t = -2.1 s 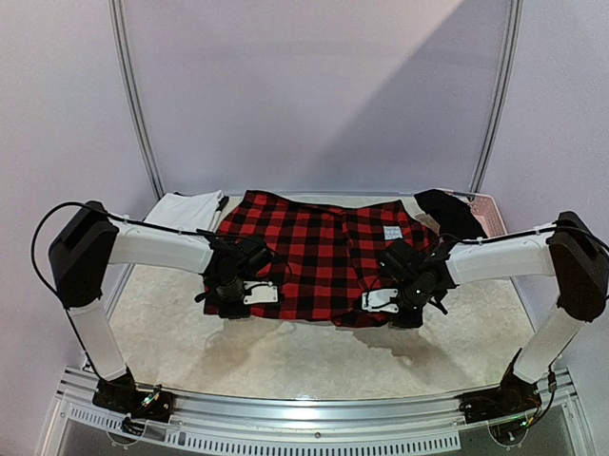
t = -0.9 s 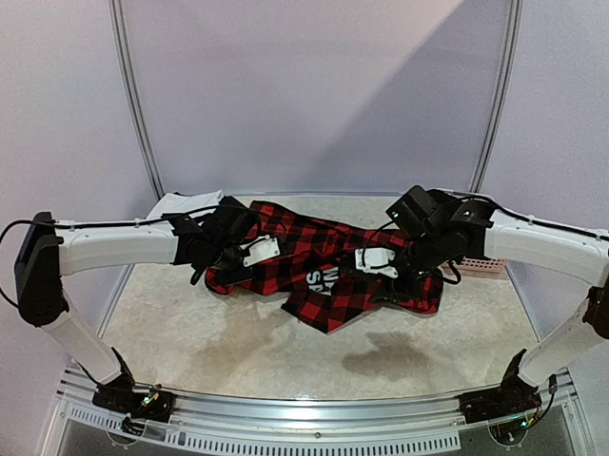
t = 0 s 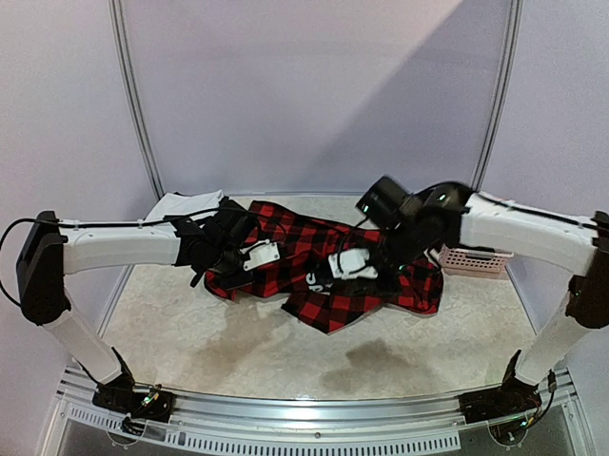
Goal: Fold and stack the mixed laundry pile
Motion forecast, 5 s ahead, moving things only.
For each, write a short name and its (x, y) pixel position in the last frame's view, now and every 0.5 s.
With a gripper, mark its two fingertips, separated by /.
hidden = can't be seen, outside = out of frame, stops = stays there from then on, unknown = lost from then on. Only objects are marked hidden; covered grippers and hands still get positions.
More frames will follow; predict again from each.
red and black plaid shirt: (325, 265) (325, 266) (325, 266) (325, 265) (329, 269) (332, 277) (333, 295) (333, 299) (332, 303) (329, 300) (327, 298)
robot's left gripper: (249, 270)/(249, 270) (245, 281)/(245, 281) (245, 281)/(245, 281) (245, 281)/(245, 281) (245, 282)/(245, 282) (244, 288)/(244, 288) (231, 300)/(231, 301) (231, 304)/(231, 305) (233, 304)/(234, 305) (234, 330)/(234, 337) (223, 302)/(224, 320)
robot's right gripper: (347, 296)/(347, 295) (365, 314)/(359, 292) (355, 327)/(348, 304) (349, 316)/(349, 315) (349, 296)/(348, 295) (355, 288)/(352, 286) (349, 348)/(349, 347) (367, 355)/(359, 341) (393, 326)/(394, 317) (403, 291)/(405, 282) (416, 291)/(419, 274)

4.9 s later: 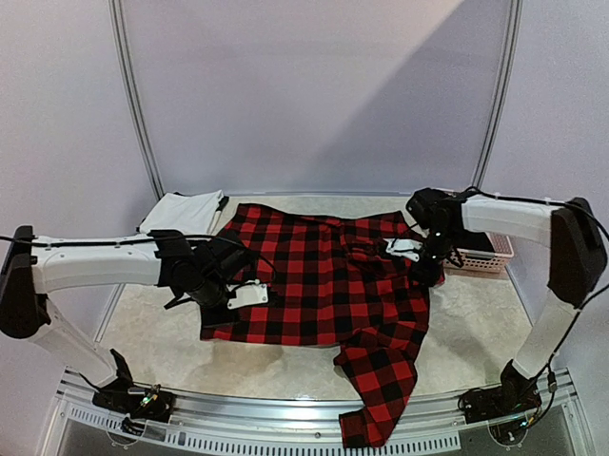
red and black plaid shirt: (327, 298) (327, 298) (327, 298) (327, 299) (327, 304) (327, 304) (330, 300) (333, 292) (333, 286) (333, 282) (333, 280)
robot's left gripper: (234, 308)/(235, 324) (203, 311)/(202, 333) (210, 320)/(208, 338) (212, 314)/(212, 329) (220, 329)/(219, 347) (227, 342)/(227, 346) (215, 305)/(215, 306) (212, 289)/(212, 289) (227, 266)/(227, 266) (231, 259)/(231, 259) (229, 259)/(229, 259)
robot's right gripper: (412, 288)/(416, 274) (431, 351)/(425, 331) (418, 361)/(409, 341) (417, 346)/(417, 346) (424, 350)/(424, 350) (423, 349)/(423, 348) (419, 334)/(419, 334) (421, 309)/(421, 308) (413, 284)/(413, 284) (413, 274)/(413, 274) (411, 264)/(411, 263)

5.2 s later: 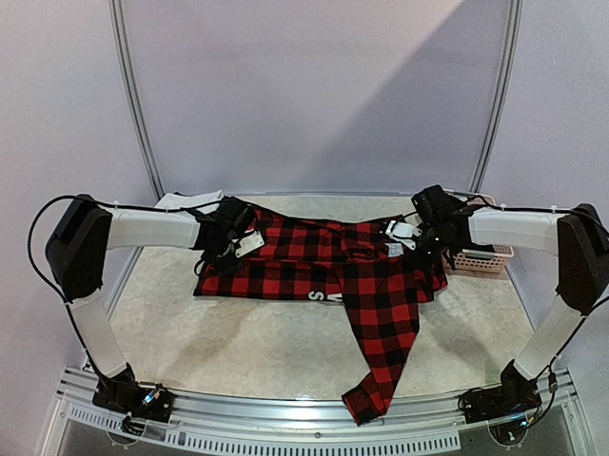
red and black plaid shirt: (333, 278) (333, 278) (333, 278) (333, 278) (333, 278) (333, 278) (333, 282) (335, 299) stops
robot's left gripper: (226, 258)/(227, 258) (225, 255)/(227, 259) (205, 229)/(218, 247) (218, 277)/(232, 290) (238, 286)/(245, 304) (240, 289)/(244, 306) (243, 299)/(243, 300) (230, 318)/(229, 328) (242, 266)/(253, 287) (252, 260)/(268, 272) (254, 257)/(270, 269)
robot's right gripper: (409, 256)/(410, 255) (407, 255)/(408, 253) (422, 250)/(431, 238) (426, 291)/(435, 278) (424, 292)/(431, 283) (425, 300)/(431, 293) (431, 306)/(431, 306) (445, 329)/(446, 325) (421, 267)/(427, 255) (386, 279)/(398, 272) (390, 272)/(390, 272)

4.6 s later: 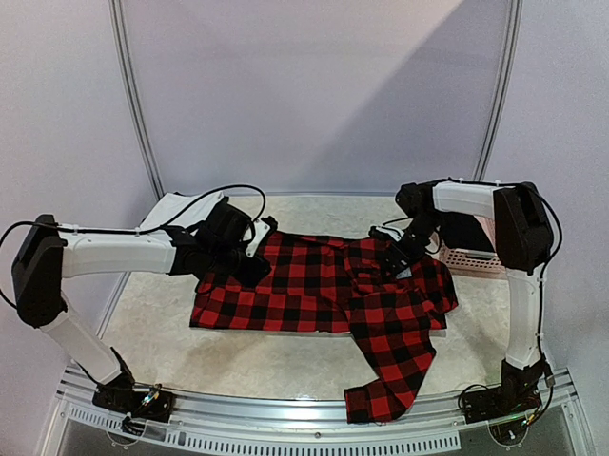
red and black plaid shirt: (335, 299) (335, 299) (336, 293) (337, 284) (335, 287) (335, 291) (335, 291) (332, 296) (315, 309) stops
robot's left gripper: (253, 259)/(269, 271) (254, 257)/(270, 269) (254, 259)/(270, 271) (253, 261)/(269, 273) (253, 263)/(268, 276) (227, 255)/(244, 260) (218, 312)/(231, 314) (213, 321)/(225, 320) (187, 344)/(197, 340) (188, 269)/(208, 268) (197, 226)/(215, 227)
robot's right gripper: (384, 278)/(397, 271) (390, 270)/(391, 269) (380, 196)/(380, 196) (380, 131)/(381, 131) (372, 158)/(386, 147) (387, 234)/(398, 219) (417, 294)/(427, 276) (422, 314)/(429, 296) (406, 329)/(413, 310) (406, 257)/(416, 240) (383, 242)/(392, 231)

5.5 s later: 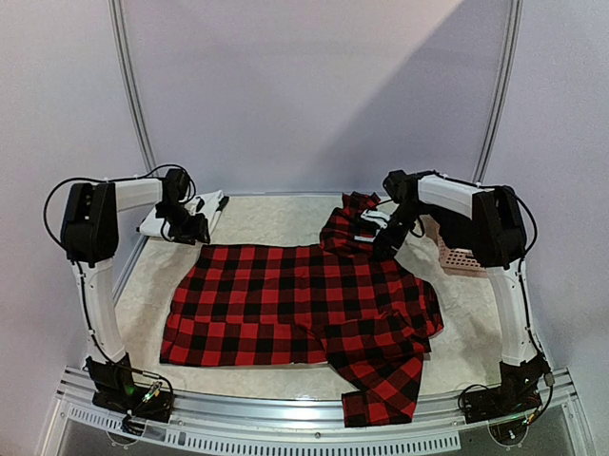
robot's left gripper: (196, 243)/(210, 242) (203, 249)/(212, 247) (208, 247)/(209, 247) (209, 248)/(210, 248) (208, 241)/(208, 241) (204, 221)/(204, 221) (206, 238)/(207, 238) (201, 240)/(201, 240) (199, 258)/(199, 258) (194, 273)/(202, 273) (204, 244)/(215, 244)
robot's right gripper: (376, 260)/(384, 247) (376, 246)/(384, 236) (372, 251)/(380, 242) (374, 246)/(377, 243) (376, 230)/(376, 230) (383, 203)/(383, 202) (391, 232)/(391, 232) (394, 251)/(395, 251) (402, 265)/(402, 265) (400, 286)/(404, 281) (411, 259)/(419, 253)

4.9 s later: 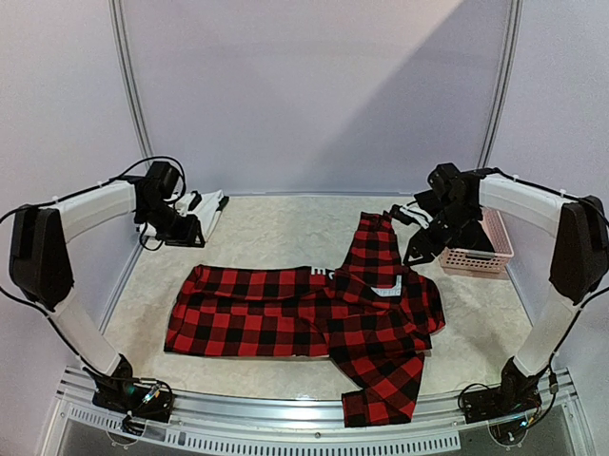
robot's left gripper: (193, 246)/(205, 246) (217, 271)/(224, 271) (213, 275)/(219, 275) (203, 267)/(211, 267) (200, 270)/(208, 270) (193, 246)/(204, 246) (245, 231)/(258, 236) (255, 242)/(269, 248) (258, 242)/(272, 248) (259, 227)/(274, 232) (196, 209)/(213, 210)
robot's right gripper: (406, 264)/(413, 256) (407, 266)/(416, 261) (403, 268)/(409, 265) (405, 273)/(409, 270) (410, 271)/(410, 270) (411, 261)/(421, 256) (396, 219)/(410, 212) (382, 216)/(401, 213) (386, 222)/(387, 221) (378, 202)/(378, 202) (291, 248)/(295, 243)

